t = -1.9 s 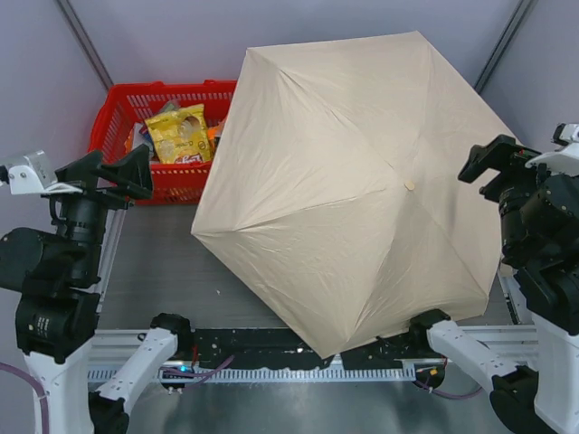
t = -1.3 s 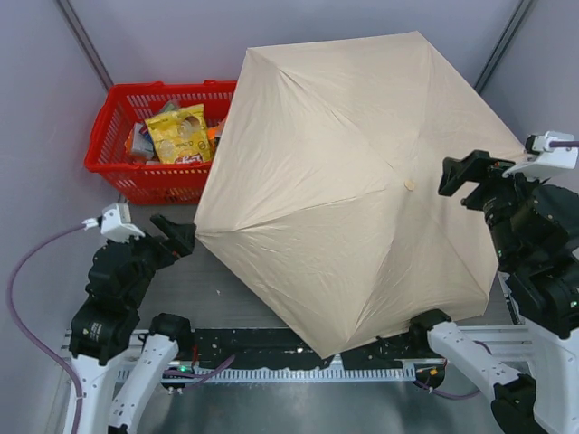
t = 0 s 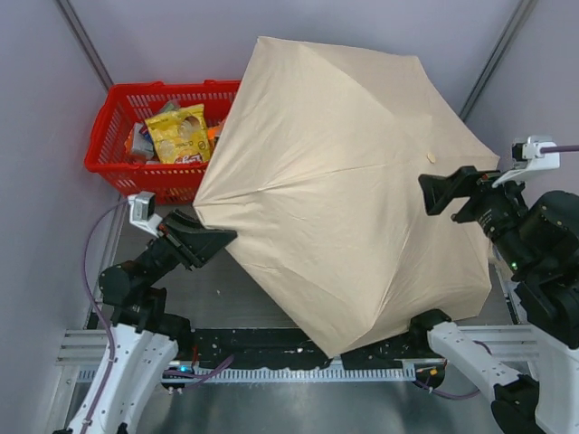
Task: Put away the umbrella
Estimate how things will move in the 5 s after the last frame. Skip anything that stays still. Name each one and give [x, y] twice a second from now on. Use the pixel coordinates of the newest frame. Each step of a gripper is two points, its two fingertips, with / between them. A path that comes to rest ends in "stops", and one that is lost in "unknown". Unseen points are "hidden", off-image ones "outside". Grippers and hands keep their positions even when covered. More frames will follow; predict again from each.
beige folding umbrella: [355, 185] [389, 175] [420, 161] [428, 157] [436, 154] [445, 149] [445, 144] [445, 142] [445, 145] [445, 147] [437, 150]
robot's left gripper: [237, 225]/[235, 230] [276, 173]/[276, 173] [353, 123]/[354, 123] [378, 98]/[378, 98] [397, 88]/[397, 88] [421, 111]/[422, 111] [407, 134]/[433, 145] [330, 177]/[361, 208] [373, 191]/[403, 210] [397, 183]/[423, 200] [419, 190]/[420, 190]
robot's right gripper: [420, 174]/[460, 171] [398, 240]/[417, 208] [436, 246]/[445, 204] [433, 203]/[469, 193] [434, 153]/[476, 146] [407, 138]/[441, 125] [437, 135]/[437, 135] [445, 118]/[445, 118] [446, 121]/[446, 121] [446, 125]/[446, 125] [443, 132]/[465, 126]

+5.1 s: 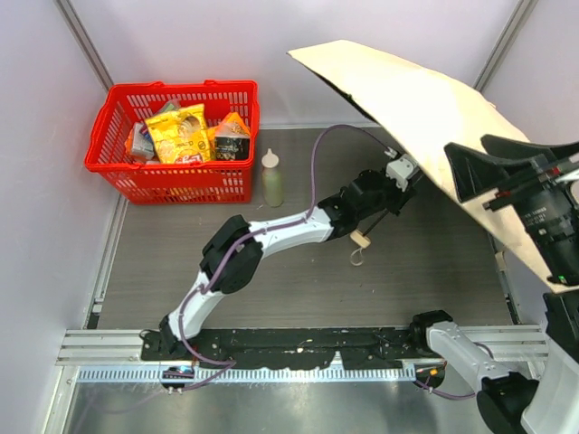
beige folding umbrella: [434, 150] [434, 95] [370, 39] [391, 73] [409, 88] [422, 88] [421, 84] [407, 92] [405, 103] [404, 104] [407, 100]
robot's left gripper: [416, 190]/[417, 191] [413, 152]/[415, 153] [375, 105]/[377, 106] [373, 151]/[375, 152] [374, 159]/[376, 160] [377, 158]/[397, 172] [351, 157]/[377, 167] [395, 184]/[396, 185] [384, 189]/[385, 190] [380, 190]/[380, 190] [379, 186]/[380, 187]
robot's right gripper: [447, 139]/[480, 131] [556, 207]/outside [531, 225]/[561, 229] [388, 151]/[403, 161] [386, 103]/[393, 114] [379, 108]/[381, 109] [392, 98]/[391, 99] [388, 106]/[387, 106] [406, 79]/[403, 91] [417, 74]/[414, 84] [414, 76]/[414, 79]

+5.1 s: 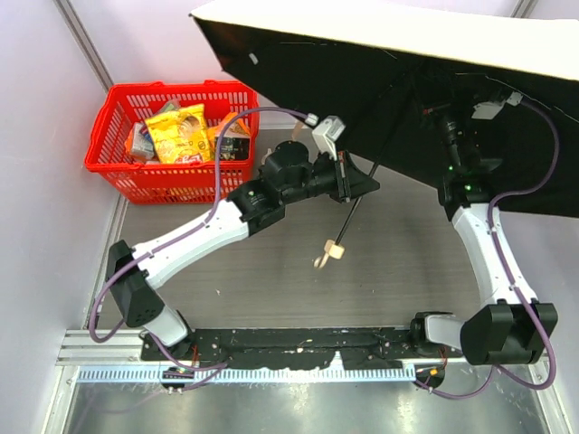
beige folding umbrella: [407, 99] [412, 116] [429, 128] [410, 137] [418, 159] [423, 175] [416, 180] [426, 155] [440, 143] [435, 163] [416, 143]
robot's left gripper: [379, 185]/[380, 185] [375, 187]/[376, 188] [380, 196]/[381, 197] [351, 203]/[368, 210] [363, 236]/[366, 237] [353, 239]/[354, 240] [348, 230]/[359, 235] [332, 231]/[350, 238] [339, 242]/[339, 242] [333, 264]/[334, 264] [347, 221]/[348, 221]
robot's right gripper: [413, 77]/[413, 79] [404, 105]/[403, 108] [398, 124]/[397, 127] [380, 126]/[378, 130] [389, 152]/[387, 154] [383, 167]/[381, 170] [371, 168]/[370, 170] [371, 145]/[371, 147] [392, 122]/[392, 125] [384, 168]/[384, 170] [351, 186]/[351, 186]

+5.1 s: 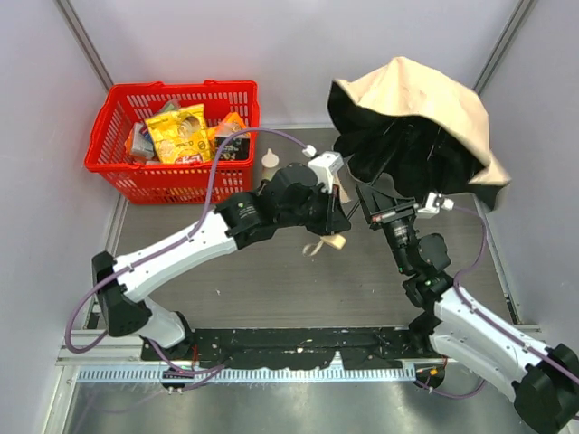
beige folding umbrella: [412, 136] [401, 146] [396, 152] [395, 145] [392, 144] [388, 156] [388, 158] [390, 156] [399, 156] [410, 162] [408, 163]
robot's left gripper: [349, 221]/[350, 221] [349, 224]/[350, 224] [345, 236]/[346, 236] [347, 229]/[347, 230] [349, 225]/[350, 225] [343, 236]/[344, 236] [343, 236]/[344, 237] [344, 238]/[344, 238] [352, 237]/[353, 237] [362, 244]/[363, 244] [362, 244]/[362, 244]
robot's right gripper: [356, 186]/[356, 187] [373, 171]/[375, 181] [390, 152]/[390, 162] [390, 136]/[389, 149] [399, 125]/[394, 140] [416, 116]/[412, 132] [405, 147]/[408, 155] [393, 154]/[396, 165] [401, 145]/[400, 158] [407, 141]/[401, 153] [409, 142]/[407, 147]

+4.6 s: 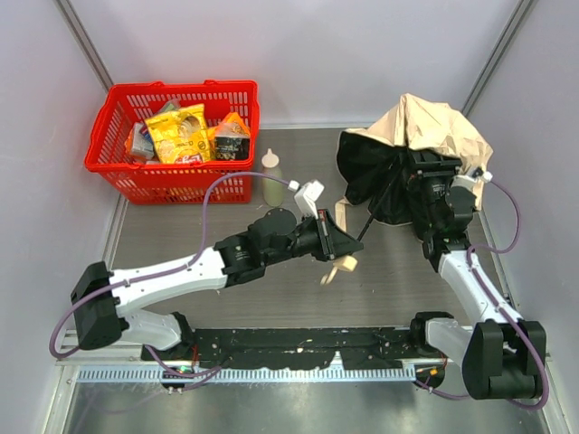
beige folding umbrella: [410, 165] [404, 164] [377, 172] [372, 169] [365, 182] [357, 201] [360, 205] [367, 202] [368, 201] [358, 202] [349, 196]
robot's left gripper: [362, 244]/[363, 245] [361, 244]/[361, 244] [361, 223]/[362, 223] [342, 228]/[355, 227] [269, 201]/[293, 210] [292, 183]/[313, 184] [307, 190]/[319, 204] [329, 180]/[345, 191] [343, 172]/[348, 175] [337, 172]/[339, 173] [314, 150]/[317, 150]
robot's right gripper: [409, 140]/[403, 152] [406, 144]/[405, 145] [357, 169]/[358, 173] [350, 176]/[353, 177] [341, 201]/[346, 195] [351, 227]/[355, 220] [347, 223]/[351, 217] [346, 224]/[350, 218] [349, 219]/[353, 212] [344, 234]/[357, 215] [356, 238]/[371, 226]

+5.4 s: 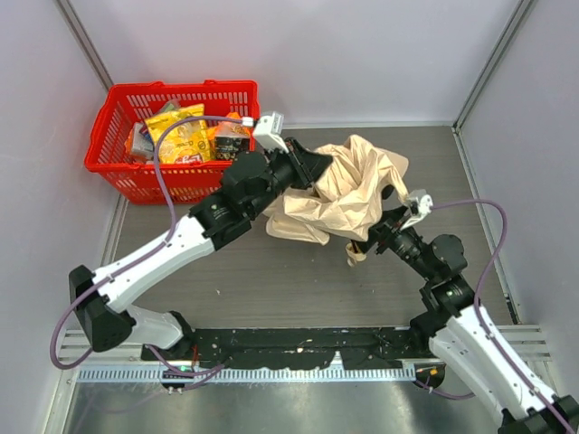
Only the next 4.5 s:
beige folding umbrella: [342, 192] [345, 203] [348, 215] [346, 216] [348, 214] [353, 211] [334, 202] [316, 192] [318, 193] [323, 194]
robot's left gripper: [327, 157]/[330, 157] [342, 163]/[345, 163] [288, 169]/[309, 185] [329, 183]/[346, 202] [358, 183]/[363, 209] [368, 191]/[368, 198] [344, 186]/[345, 187] [307, 156]/[308, 157] [319, 160]/[320, 160] [328, 164]/[329, 164]
robot's right gripper: [345, 223]/[359, 213] [342, 232]/[343, 231] [341, 237]/[342, 236] [341, 238]/[342, 236] [341, 239]/[341, 237] [341, 238]/[342, 236] [344, 237]/[355, 223] [371, 224]/[383, 221] [349, 215]/[359, 209] [343, 213]/[346, 211]

